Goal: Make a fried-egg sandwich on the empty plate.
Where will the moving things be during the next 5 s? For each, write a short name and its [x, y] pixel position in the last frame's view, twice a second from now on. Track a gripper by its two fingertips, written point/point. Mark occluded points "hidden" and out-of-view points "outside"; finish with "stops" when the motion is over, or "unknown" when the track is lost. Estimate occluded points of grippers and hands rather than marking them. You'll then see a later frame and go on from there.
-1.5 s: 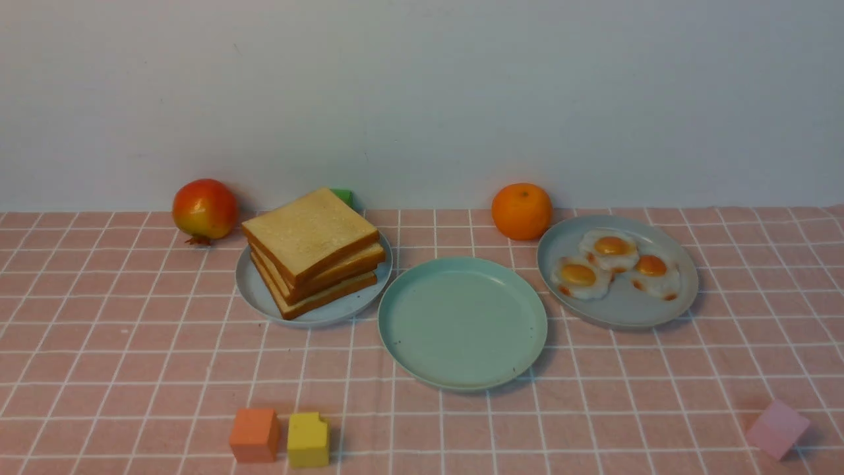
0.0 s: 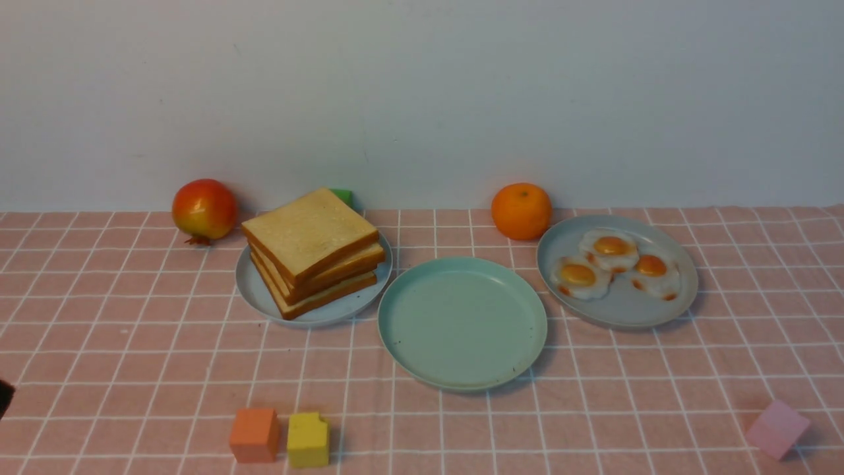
slice of toast bread: [310, 236] [310, 236] [310, 236] [310, 236] [310, 236] [310, 236] [310, 236] [329, 225] [370, 241] [454, 311] [456, 316]
robot's left gripper: outside [162, 304]/[164, 304] [303, 331]/[304, 331] [332, 246]/[334, 246] [314, 228]/[345, 248] [325, 236]/[352, 255] [329, 241]/[351, 256] [335, 236]/[336, 237] [482, 264]/[483, 265] [492, 321]/[492, 322] [489, 296]/[513, 327]

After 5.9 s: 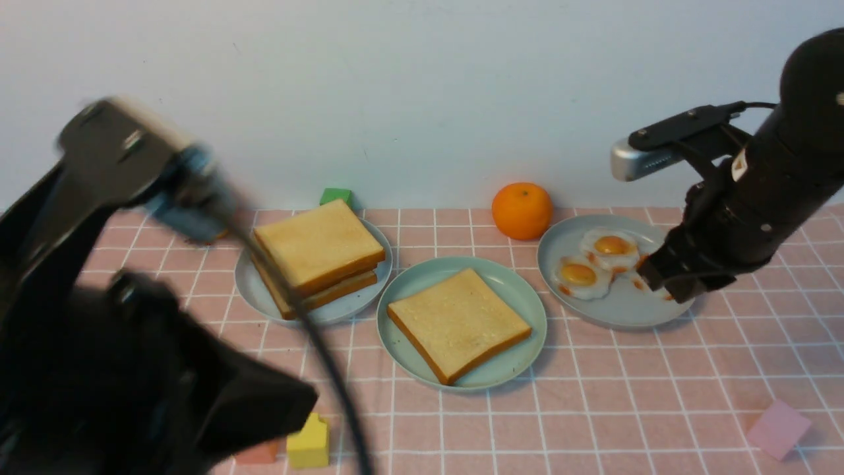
fried egg: [609, 249] [609, 249] [609, 244] [611, 240] [618, 230] [633, 207] hidden hidden hidden [467, 315] [467, 315]
robot's left gripper: [310, 388]/[311, 389] [250, 434]/[252, 436] [249, 438]/[251, 439] [252, 428]/[254, 430] [251, 436]/[252, 437] [243, 429]/[245, 430] [146, 355]/[148, 356] [145, 356]/[147, 357] [151, 363]/[153, 364] [216, 402]/[218, 402] [322, 280]/[323, 280]
robot's right gripper: [669, 295]/[683, 287] [630, 282]/[644, 261] [613, 282]/[619, 246] [615, 269]/[618, 251] [624, 256]/[625, 250] [634, 221]/[636, 215] [475, 313]/[477, 305] [465, 334]/[467, 326] [464, 353]/[472, 326] [547, 326]/[582, 286] [765, 367]/[765, 367]

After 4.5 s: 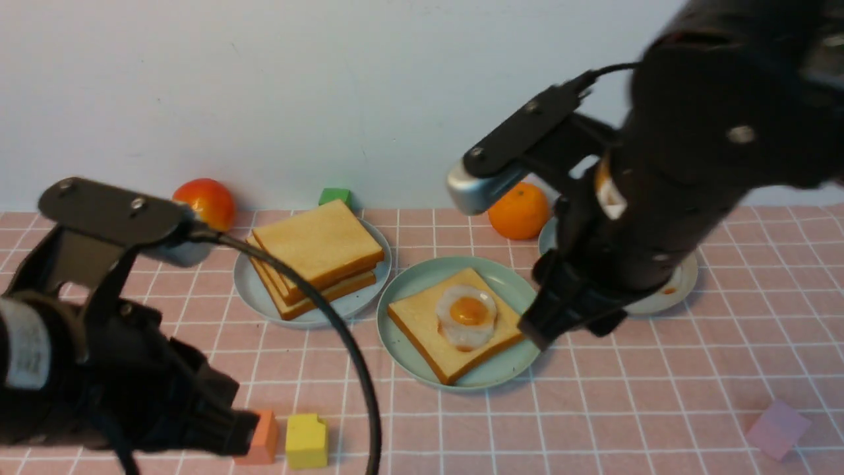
slice of toast bread: [318, 247] [318, 247] [318, 247] [318, 247] [318, 247] [317, 244] [348, 255] [402, 275] [455, 296] [457, 301] [457, 304]
robot's left gripper: [216, 402]/[218, 402] [322, 280]/[323, 280] [319, 255]/[347, 274] [316, 254]/[338, 274] [317, 260]/[338, 281] [323, 267]/[331, 276] [323, 247]/[327, 250] [445, 274]/[448, 278] [463, 315]/[466, 319] [465, 325]/[474, 339] [471, 296]/[491, 322]
robot's right gripper: [547, 326]/[582, 286] [765, 367]/[765, 367] [813, 376]/[814, 376] [808, 383]/[809, 383] [803, 392]/[805, 390] [803, 392]/[804, 390] [814, 393]/[816, 390] outside outside stops

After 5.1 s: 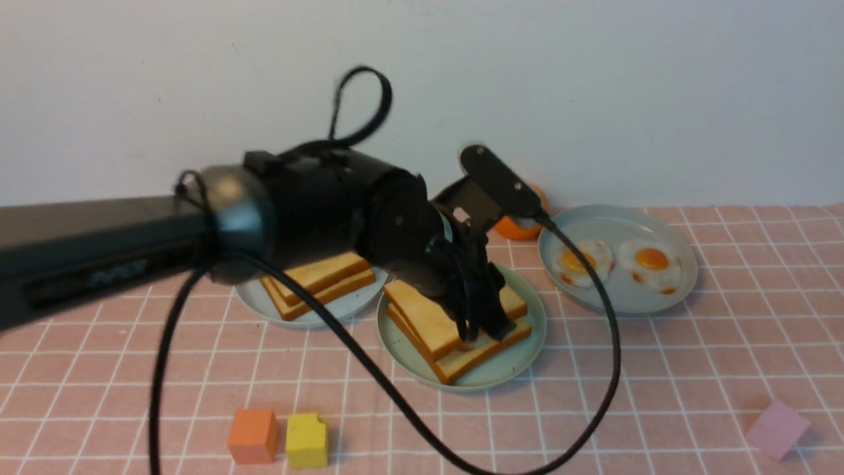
robot's left gripper: [475, 280]/[496, 304] [375, 239]/[377, 240] [191, 440]/[192, 442] outside outside outside outside outside [75, 378]/[77, 379] outside outside

